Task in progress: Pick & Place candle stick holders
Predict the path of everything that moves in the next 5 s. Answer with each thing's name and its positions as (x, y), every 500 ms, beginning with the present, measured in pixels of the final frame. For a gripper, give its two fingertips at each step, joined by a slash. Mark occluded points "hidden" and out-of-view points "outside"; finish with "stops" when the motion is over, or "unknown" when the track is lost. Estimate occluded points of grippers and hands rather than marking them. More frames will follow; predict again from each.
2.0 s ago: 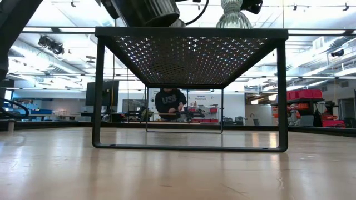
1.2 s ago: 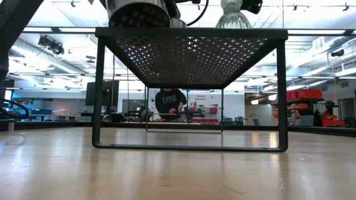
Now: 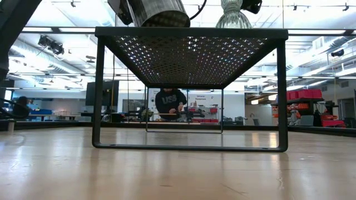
shiny metal pitcher-shaped holder: (156, 7) (156, 9) (155, 9) (157, 9) (158, 8) (158, 8) (159, 8) (167, 8) (166, 10) (166, 11) (170, 11)
robot's left gripper: (130, 10)/outside (130, 15)/outside (130, 16)/outside (133, 18)/outside (135, 18)/outside (136, 19)/outside (137, 19)/outside (146, 21)/outside (145, 26)/outside (141, 27)/outside (145, 22)/outside
robot's right gripper: (234, 5)/(234, 10) (234, 5)/(234, 10) (234, 5)/(234, 10) (234, 5)/(234, 10) (234, 5)/(234, 10) (234, 5)/(234, 10) (234, 5)/(234, 10) (234, 5)/(234, 10) outside outside outside

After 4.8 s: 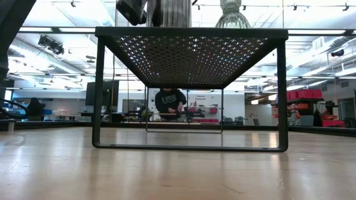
robot's left gripper: (145, 22)/outside (129, 22)/outside outside outside outside outside (76, 16)/outside (83, 34)/outside (84, 54)/(56, 23) (85, 54)/(60, 23) (85, 54)/(59, 23)
robot's right gripper: outside outside outside outside outside outside outside (267, 12)/(263, 19) (274, 17)/(269, 26) (274, 18)/(269, 27) (283, 12)/(277, 21)

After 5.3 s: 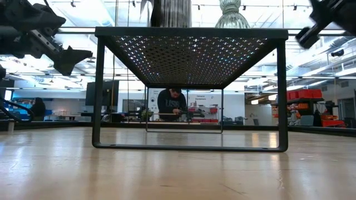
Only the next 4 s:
robot's right gripper: outside outside outside (287, 18)/(284, 21) (282, 45)/(280, 48) stops

